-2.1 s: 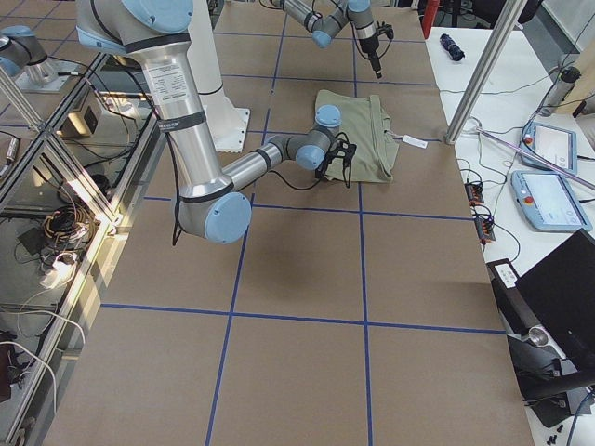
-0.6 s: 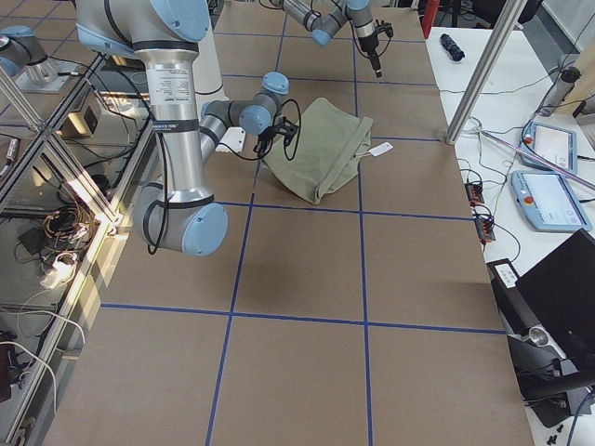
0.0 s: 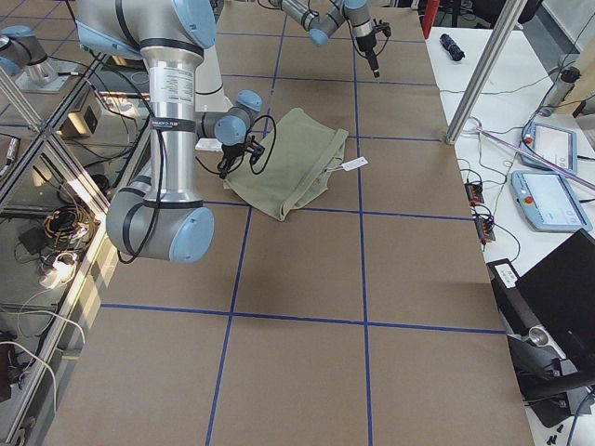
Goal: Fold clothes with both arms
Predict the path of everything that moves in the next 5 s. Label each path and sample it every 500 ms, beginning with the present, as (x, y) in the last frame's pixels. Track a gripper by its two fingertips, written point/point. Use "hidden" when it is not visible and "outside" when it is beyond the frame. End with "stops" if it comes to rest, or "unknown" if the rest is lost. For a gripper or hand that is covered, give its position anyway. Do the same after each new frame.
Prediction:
olive green shirt: (289, 163) (282, 166) (278, 168) (278, 168) (278, 168) (278, 168) (281, 166) (288, 163) (307, 153) (322, 147) (333, 144)
robot's left gripper: (373, 70)/(376, 77) (366, 73)/(368, 80) (333, 86)/(336, 91) (288, 101)/(295, 107) (279, 109)/(287, 116) (281, 115)/(289, 121) (286, 119)/(287, 120) (303, 113)/(304, 113) (338, 106)/(339, 106) (370, 104)/(371, 105) (390, 112)/(390, 113)
robot's right gripper: (223, 177)/(222, 178) (217, 181)/(214, 183) (253, 159)/(239, 170) (287, 138)/(274, 153) (305, 127)/(293, 143) (307, 127)/(295, 144) stops

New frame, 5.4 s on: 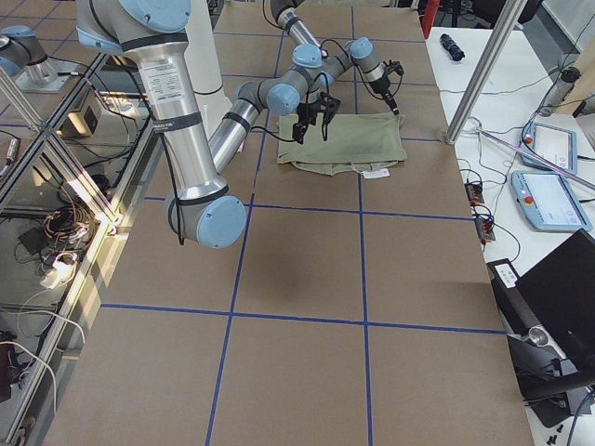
robot's left gripper: (393, 110)/(396, 114) (395, 95)/(399, 104) (373, 78)/(375, 86) (358, 64)/(359, 71) (356, 64)/(357, 70) (356, 64)/(357, 70) (356, 65)/(357, 72) (356, 66)/(356, 72) (356, 63)/(356, 69) (355, 57)/(354, 62) (355, 57)/(354, 61)
robot's right gripper: (312, 126)/(301, 143) (318, 128)/(310, 146) (317, 134)/(314, 151) (306, 142)/(306, 157) (292, 149)/(295, 163) (292, 156)/(295, 170) (289, 170)/(291, 184) (295, 167)/(297, 182) (309, 150)/(312, 164) (313, 151)/(317, 165) (317, 156)/(321, 169)

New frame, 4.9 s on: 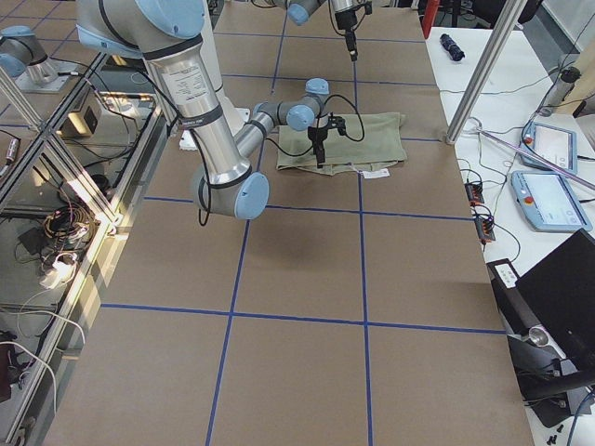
robot's left gripper: (355, 57)/(354, 61) (354, 56)/(353, 60) (354, 55)/(353, 59) (355, 55)/(354, 59) (356, 55)/(354, 59) (356, 54)/(355, 58) (357, 54)/(355, 58) (357, 54)/(356, 58) (357, 54)/(356, 58) (358, 54)/(357, 58) (342, 71)/(343, 75)
robot's right gripper: (316, 155)/(320, 168) (321, 159)/(325, 173) (326, 164)/(331, 177) (330, 170)/(335, 184) (343, 157)/(348, 171) (357, 153)/(363, 165) (362, 159)/(368, 172) (363, 162)/(370, 174) (370, 170)/(377, 182) (375, 167)/(383, 179) (364, 151)/(370, 166)

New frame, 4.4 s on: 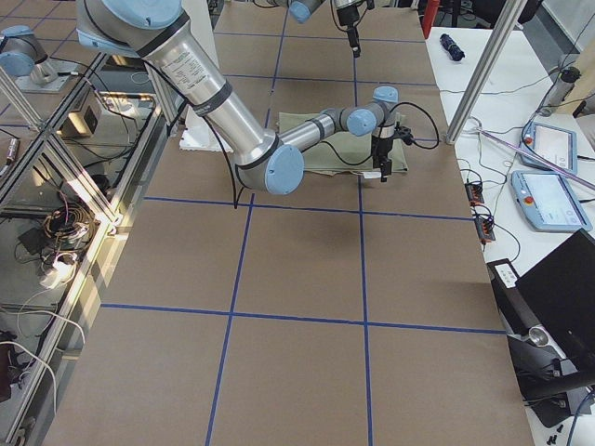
robot's left gripper: (358, 54)/(357, 58) (346, 68)/(346, 72) (313, 92)/(318, 97) (287, 107)/(294, 114) (277, 113)/(284, 121) (280, 115)/(287, 122) (284, 115)/(290, 121) (286, 118)/(289, 121) (287, 118)/(287, 119) stops
robot's right gripper: (375, 168)/(383, 181) (366, 152)/(373, 167) (343, 148)/(348, 166) (335, 148)/(338, 167) (335, 148)/(337, 167) (334, 149)/(337, 167) (334, 149)/(337, 168) (333, 150)/(336, 168) (331, 148)/(333, 167) (311, 139)/(305, 157) (293, 148)/(281, 162)

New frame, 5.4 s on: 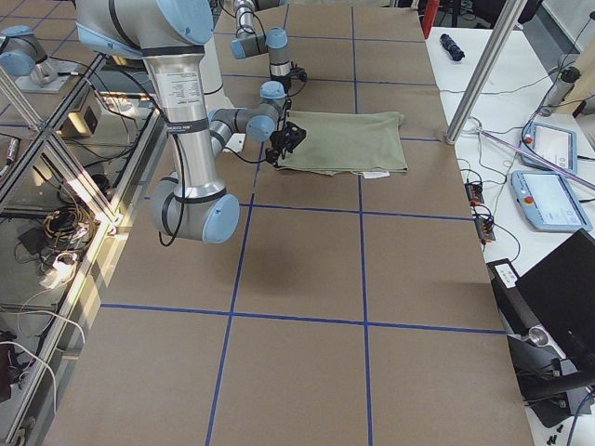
olive green shirt: (342, 143) (342, 143) (342, 143) (342, 143) (342, 143) (343, 142) (342, 141) (332, 138) (322, 135) (325, 135) (334, 136)
robot's left gripper: (285, 117)/(286, 117) (285, 117)/(286, 117) (285, 117)/(286, 117) (286, 117)/(286, 118) (286, 117)/(286, 118) (285, 117)/(286, 117) (284, 111)/(284, 111) (273, 96)/(274, 96) (269, 90)/(269, 91) (296, 85)/(296, 85) (332, 94)/(332, 95)
robot's right gripper: (290, 154)/(276, 167) (290, 155)/(278, 168) (291, 158)/(278, 170) (291, 158)/(278, 170) (287, 164)/(283, 168) (288, 162)/(288, 162) (287, 150)/(287, 151) (270, 135)/(269, 135) (267, 130)/(266, 131) (302, 127)/(302, 128) (336, 130)/(336, 131)

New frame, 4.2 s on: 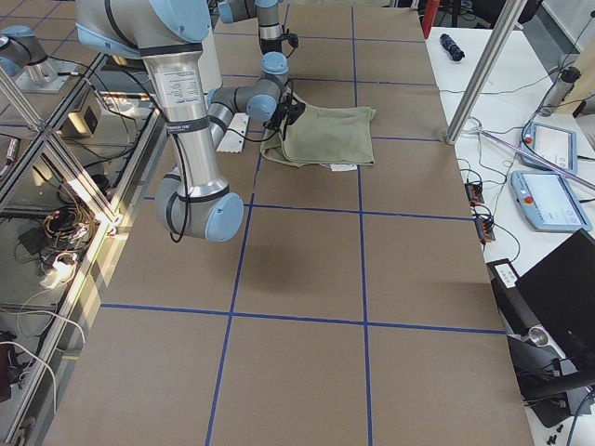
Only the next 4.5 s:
olive green shirt: (319, 134) (328, 135) (337, 136) (342, 136) stops
robot's left gripper: (275, 88)/(276, 89) (308, 87)/(308, 87) (342, 97)/(342, 98) (369, 99)/(371, 100) (381, 90)/(389, 97) (383, 70)/(388, 76) (384, 52)/(388, 58) stops
robot's right gripper: (276, 130)/(276, 131) (316, 127)/(315, 128) (345, 134)/(345, 134) (367, 146)/(366, 147) (382, 140)/(370, 153) (364, 122)/(353, 138) (325, 120)/(322, 135) (314, 125)/(314, 137) (315, 133)/(315, 136) (326, 134)/(326, 134)

